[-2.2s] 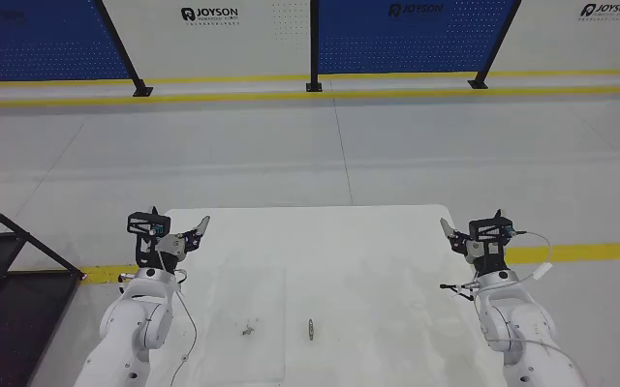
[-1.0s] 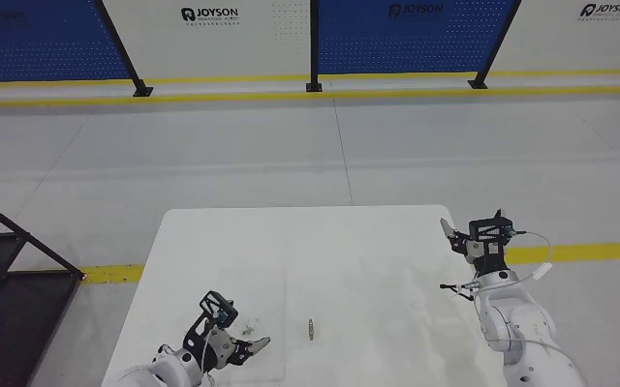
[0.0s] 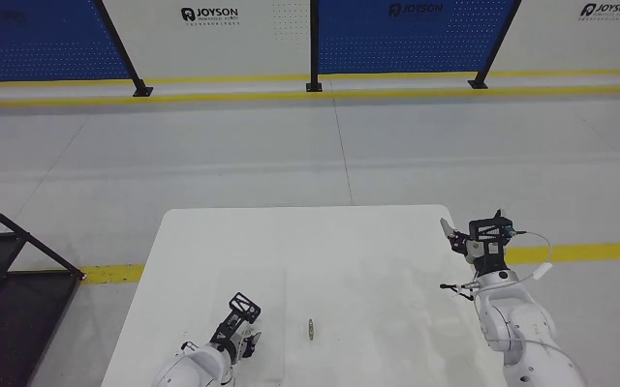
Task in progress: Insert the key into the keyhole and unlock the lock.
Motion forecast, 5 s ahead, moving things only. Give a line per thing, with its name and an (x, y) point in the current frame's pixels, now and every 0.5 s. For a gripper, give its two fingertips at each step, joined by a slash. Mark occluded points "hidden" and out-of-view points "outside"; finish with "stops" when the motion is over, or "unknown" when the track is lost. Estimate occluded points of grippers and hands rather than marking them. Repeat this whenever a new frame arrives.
silver key: (248, 331) (248, 331) hidden hidden (247, 306) (239, 303) stops
brass padlock: (311, 330) (311, 330) (311, 330) (311, 330) (311, 330) (311, 330) (311, 330) (311, 330) (315, 320) (319, 310) (323, 300)
robot's left gripper: (234, 316)/(263, 339) (239, 318)/(258, 333) (242, 322)/(255, 332) (246, 324)/(247, 325) (249, 314)/(249, 314) (237, 299)/(238, 300) stops
robot's right gripper: (439, 222)/(501, 215) (439, 222)/(501, 215) (439, 222)/(501, 215) (439, 222)/(501, 215) (439, 222)/(501, 215) (439, 223)/(501, 216) (350, 315)/(392, 279) (304, 358)/(339, 315) (296, 340)/(325, 311) (307, 324)/(309, 323) (316, 295)/(318, 294)

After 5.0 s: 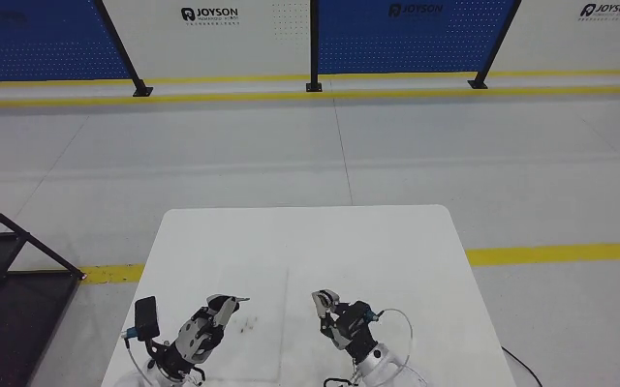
silver key: (239, 300) (238, 284) (243, 278) (255, 278) (269, 282) (278, 283) (287, 282) (293, 279) stops
brass padlock: (323, 300) (327, 287) (327, 279) (324, 274) stops
robot's left gripper: (234, 297)/(235, 298) (231, 278)/(231, 279) (235, 274)/(235, 274) (242, 273)/(242, 273) (267, 284)/(267, 284) (274, 284)/(274, 284) (280, 278)/(280, 278) (284, 277)/(284, 277) stops
robot's right gripper: (316, 295)/(318, 294) (323, 278)/(324, 277) (321, 277)/(322, 275) (318, 261)/(318, 260) stops

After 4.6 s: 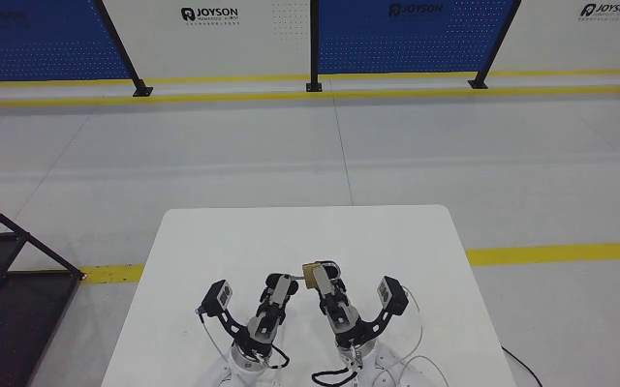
robot's left gripper: (287, 275)/(287, 275) (288, 273)/(288, 274) (293, 269)/(292, 278) (285, 265)/(278, 307) (290, 274)/(288, 292) (291, 278)/(291, 285) (290, 283)/(290, 283) (294, 288)/(294, 289) (297, 291)/(297, 292) (297, 291)/(298, 291) (304, 293)/(304, 293)

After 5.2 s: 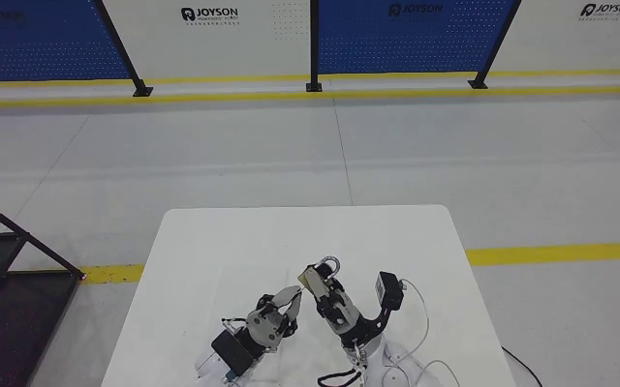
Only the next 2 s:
silver key: (302, 287) (309, 280) (292, 296) (270, 318) (252, 336)
brass padlock: (316, 274) (321, 269) (303, 289) (278, 315) (258, 336)
robot's left gripper: (301, 292)/(302, 293) (259, 269)/(296, 326) (182, 274)/(197, 322) (166, 272)/(188, 311) (166, 272)/(188, 311)
robot's right gripper: (307, 270)/(307, 268) (318, 261)/(318, 260) (260, 305)/(261, 304) (246, 333)/(248, 331) (235, 349)/(270, 311)

